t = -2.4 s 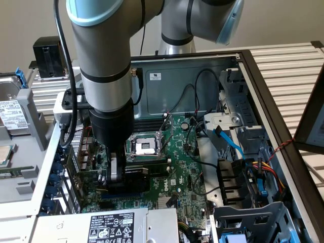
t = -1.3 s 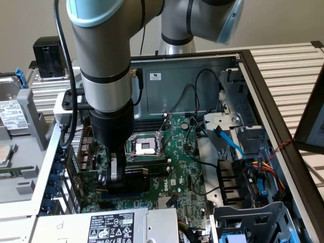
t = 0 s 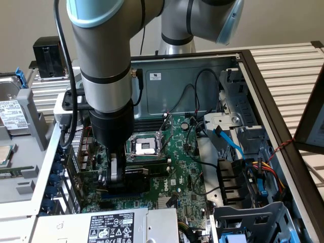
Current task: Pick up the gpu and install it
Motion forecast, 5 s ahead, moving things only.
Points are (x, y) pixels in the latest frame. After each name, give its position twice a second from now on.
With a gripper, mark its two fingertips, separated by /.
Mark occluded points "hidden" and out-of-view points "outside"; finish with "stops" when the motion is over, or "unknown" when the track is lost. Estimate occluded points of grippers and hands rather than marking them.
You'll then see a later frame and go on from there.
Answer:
gripper: (129, 192)/(127, 200) (129, 192)/(127, 200) (129, 192)/(127, 200) (129, 193)/(127, 200) (129, 193)/(128, 201) (129, 190)/(127, 201) (127, 181)/(125, 195) (124, 170)/(122, 184) (120, 159)/(118, 173) (119, 156)/(117, 170) (119, 156)/(117, 170)

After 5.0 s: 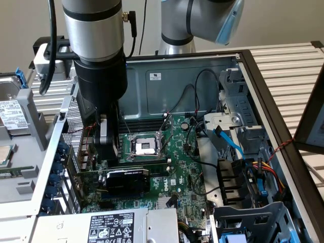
gripper: (119, 156)/(117, 170) (119, 156)/(117, 170) (119, 156)/(117, 170) (119, 158)/(117, 169) (118, 163)/(118, 164) (118, 163)/(118, 163) (117, 164)/(117, 164) (111, 168)/(111, 168) (112, 173)/(112, 173) (113, 175)/(113, 175) (113, 177)/(113, 177)

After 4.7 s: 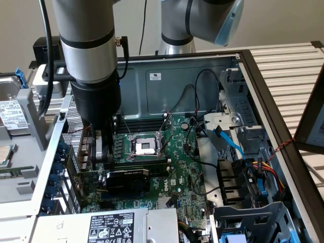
gripper: (113, 175)/(113, 176) (114, 178)/(114, 178) (114, 180)/(114, 180) (114, 181)/(114, 181) (114, 181)/(114, 181) (114, 177)/(114, 178) (119, 176)/(119, 177) (127, 177)/(127, 177) (129, 179)/(129, 179) stops

